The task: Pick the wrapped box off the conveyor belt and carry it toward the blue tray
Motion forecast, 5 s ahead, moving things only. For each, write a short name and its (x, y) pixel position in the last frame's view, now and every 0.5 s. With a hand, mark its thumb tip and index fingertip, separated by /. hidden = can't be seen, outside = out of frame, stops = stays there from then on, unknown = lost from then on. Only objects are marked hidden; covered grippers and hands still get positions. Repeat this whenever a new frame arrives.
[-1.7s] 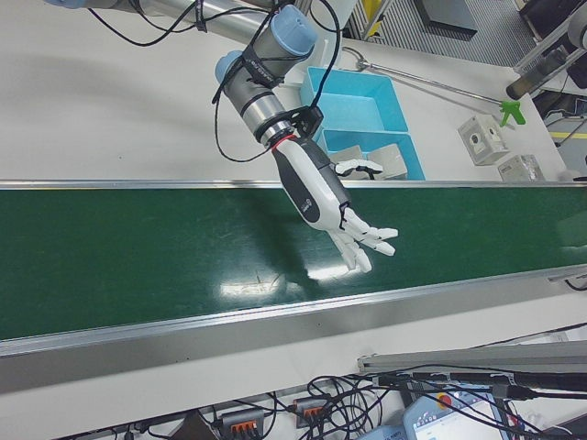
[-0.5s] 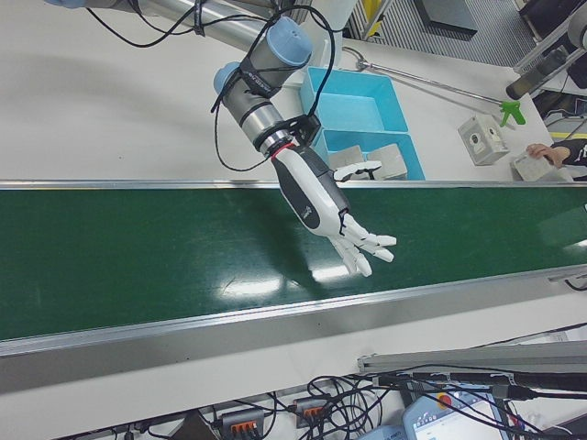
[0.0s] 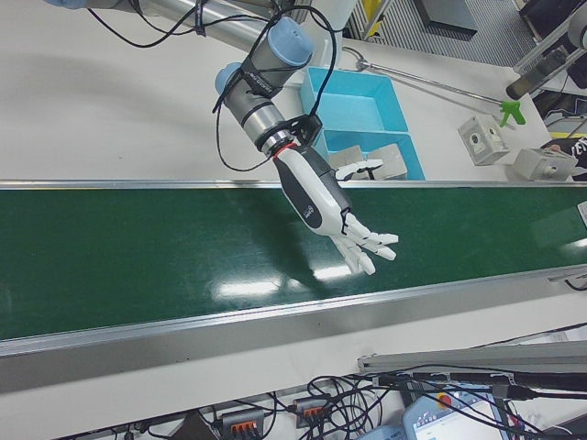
white wrapped box: (584, 213) (583, 212) (581, 212) (579, 212) (574, 211) (570, 210) (565, 210) (558, 209) (551, 210) (543, 210) (534, 210)
white box in clear plastic: (545, 165) (542, 167) (538, 169) (536, 170) (539, 165) (541, 160) (551, 151) (564, 141) (564, 149) (563, 144) (562, 138)
human hand: (555, 156)/(538, 151) (557, 158)/(535, 152) (558, 160)/(532, 153) (559, 161)/(531, 153) (558, 161)/(535, 146) (557, 161)/(540, 140) (552, 160)/(538, 139) (546, 159)/(534, 141) (552, 162)/(542, 145) (552, 162)/(542, 146) (547, 161)/(537, 147)

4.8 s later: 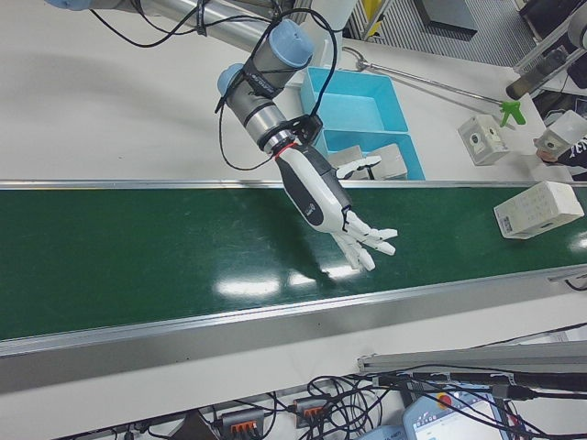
white wrapped box: (538, 210) (528, 210) (517, 211) (507, 211) (495, 211) (483, 212) (472, 212) (459, 213) (445, 213) (432, 214) (418, 213)
white box in clear plastic: (562, 134) (562, 143) (562, 152) (562, 158) (559, 155) (556, 151) (555, 150) (558, 147) (558, 130) (549, 121) (540, 119)
white robot hand: (381, 159)/(397, 233) (381, 159)/(397, 232) (381, 159)/(398, 231) (381, 160)/(398, 231) (380, 164)/(396, 232) (379, 168)/(394, 234) (378, 170)/(392, 236) (377, 171)/(390, 238) (374, 170)/(387, 244) stops
human hand: (548, 159)/(537, 145) (546, 162)/(537, 148) (544, 165)/(537, 152) (542, 168)/(537, 155) (542, 168)/(536, 156) (541, 168)/(535, 156) (540, 169)/(534, 156) (540, 166)/(536, 153) (541, 156)/(539, 142) (544, 160)/(540, 148) (551, 162)/(546, 151)

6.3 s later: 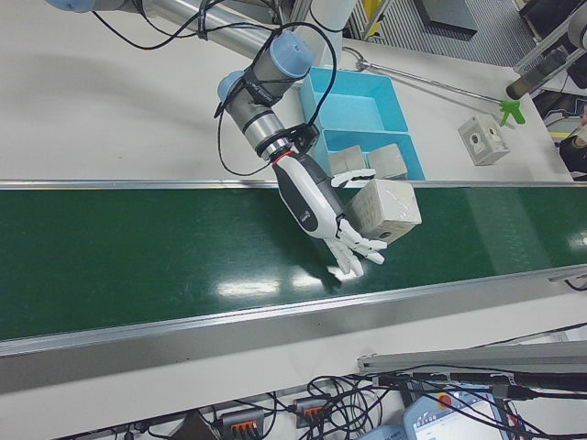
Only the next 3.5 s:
white wrapped box: (383, 212) (375, 205) (394, 183) (429, 151) (464, 119) (455, 130) (435, 149) (425, 159)
white robot hand: (375, 172)/(387, 245) (361, 176)/(382, 232) (379, 159)/(404, 205) (417, 130)/(444, 168) (455, 100)/(483, 131) (464, 89)/(494, 125) (466, 82)/(500, 125) (468, 78)/(503, 126)
human hand: (579, 140)/(584, 116) (558, 167)/(549, 155) (550, 176)/(535, 170) (548, 175)/(535, 168) (547, 174)/(534, 166) (558, 169)/(549, 160) (573, 163)/(567, 153) (581, 159)/(577, 149)

